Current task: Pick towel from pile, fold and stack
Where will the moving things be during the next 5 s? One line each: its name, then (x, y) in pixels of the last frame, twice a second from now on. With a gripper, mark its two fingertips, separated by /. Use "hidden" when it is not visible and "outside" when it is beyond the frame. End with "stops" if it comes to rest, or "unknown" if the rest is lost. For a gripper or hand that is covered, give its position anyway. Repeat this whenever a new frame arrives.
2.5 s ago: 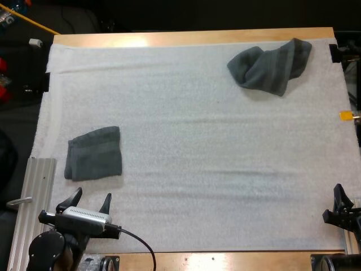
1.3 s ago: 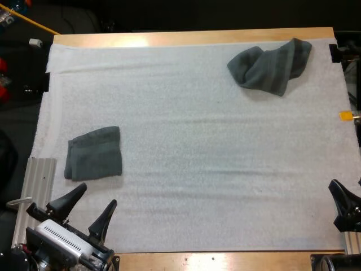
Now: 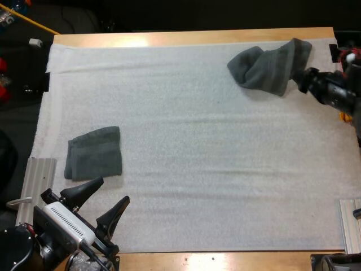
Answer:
dark gray towel: (271, 67) (271, 67) (271, 67) (269, 65) (266, 60) (252, 75) (195, 115) (215, 128) (236, 141) (244, 147) (244, 147)
robot's left gripper: (102, 184)/(125, 201) (102, 184)/(125, 201) (103, 190)/(126, 206) (103, 190)/(126, 206) (103, 190)/(126, 205) (103, 190)/(126, 205) (104, 193)/(126, 208) stops
robot's right gripper: (295, 75)/(319, 75) (267, 65)/(291, 66) (267, 65)/(290, 68) (274, 78)/(279, 79) (272, 51)/(273, 50) (262, 44)/(263, 44) (203, 92)/(204, 91) (253, 142)/(254, 141) (275, 119)/(287, 114) (279, 127)/(300, 118) (250, 169)/(269, 158)

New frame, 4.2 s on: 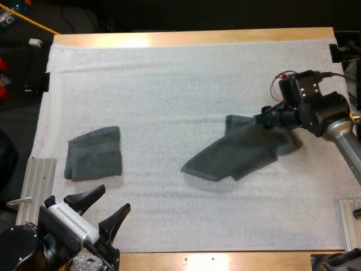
dark gray towel: (244, 147) (244, 147) (244, 147) (244, 147) (244, 147) (245, 147) (254, 149) (263, 151) (269, 151) (273, 150) (273, 150)
robot's right gripper: (270, 117)/(296, 106) (275, 135)/(296, 126) (246, 177)/(264, 167) (262, 165)/(282, 157) (276, 156)/(296, 155) (272, 148)/(290, 151) (295, 144)/(295, 144) (320, 128)/(320, 128) (319, 141)/(320, 141) (309, 156)/(331, 143) (299, 160)/(317, 152)

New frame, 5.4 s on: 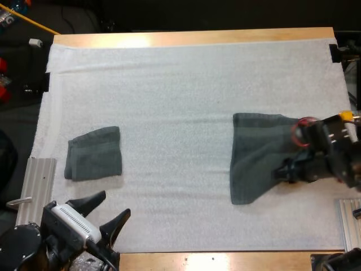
dark gray towel: (273, 150) (273, 150) (273, 150) (273, 152) (270, 166) (264, 187) (262, 193) stops
robot's left gripper: (105, 199)/(127, 213) (105, 218)/(127, 230) (105, 225)/(126, 236) (105, 225)/(126, 236) (106, 221)/(127, 233) (114, 198)/(136, 208) (132, 172)/(152, 179) (164, 151)/(181, 155) (203, 150)/(219, 159) (215, 139)/(232, 147) (221, 154)/(236, 167)
robot's right gripper: (278, 172)/(294, 163) (232, 196)/(245, 184) (230, 199)/(244, 189) (239, 196)/(241, 195) (235, 212)/(235, 211) (229, 245)/(230, 244) (229, 241)/(230, 240) stops

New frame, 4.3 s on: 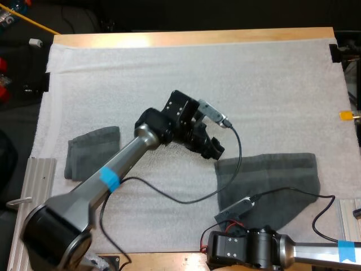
dark gray towel: (262, 193) (262, 193) (262, 193) (262, 193) (258, 183) (254, 173) (246, 171) (232, 182) (217, 193) (216, 179) (219, 160)
robot's left gripper: (214, 137)/(230, 146) (221, 151)/(237, 162) (219, 158)/(233, 171) (223, 159)/(233, 168) (232, 168)/(233, 168) (222, 132)/(222, 132) (206, 131)/(206, 131) (175, 153)/(175, 154) (169, 157)/(170, 158) (183, 108)/(183, 108) (195, 96)/(195, 96)
robot's right gripper: (230, 240)/(230, 239) (230, 240)/(230, 239) (230, 240)/(230, 239) (230, 240)/(230, 239) (230, 239)/(230, 239) (251, 222)/(252, 221) (260, 203)/(261, 202) (251, 198)/(252, 198) (260, 186)/(261, 186) (266, 121)/(267, 121) (262, 114)/(262, 114)

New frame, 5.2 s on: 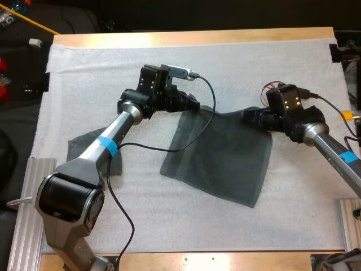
robot's left gripper: (196, 95)/(198, 95) (182, 76)/(199, 75) (154, 90)/(175, 94) (138, 122)/(160, 127) (131, 169)/(152, 175) (135, 168)/(156, 174) (138, 169)/(158, 174) (140, 167)/(159, 173) (159, 164)/(176, 169) (169, 168)/(186, 171) (169, 168)/(187, 170)
robot's right gripper: (263, 114)/(267, 114) (269, 99)/(292, 98) (270, 120)/(296, 115) (263, 164)/(291, 156) (255, 193)/(281, 188) (244, 213)/(266, 213) (242, 196)/(257, 201) (248, 199)/(250, 199) (252, 198)/(252, 199) stops

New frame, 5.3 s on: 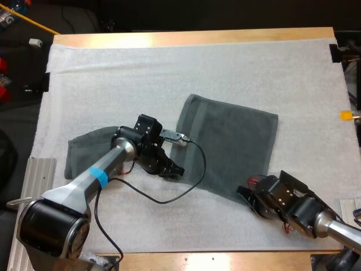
dark gray towel: (221, 149) (220, 158) (220, 166) (219, 162) (219, 157) (219, 154) stops
robot's left gripper: (173, 170)/(179, 171) (174, 170)/(175, 170) (169, 178)/(170, 178) (183, 161)/(183, 161) (186, 141)/(186, 141) (179, 134)/(184, 132) (176, 129)/(191, 124) (170, 126)/(187, 124) (153, 138)/(171, 142) (139, 158)/(159, 162) (137, 165)/(157, 169)
robot's right gripper: (252, 198)/(253, 198) (256, 185)/(257, 185) (263, 182)/(264, 182) (258, 182)/(259, 182) (263, 159)/(264, 159) (258, 148)/(259, 148) (245, 129)/(262, 136) (255, 131)/(275, 132) (284, 144)/(309, 142) (302, 145)/(325, 143) (286, 140)/(305, 138)

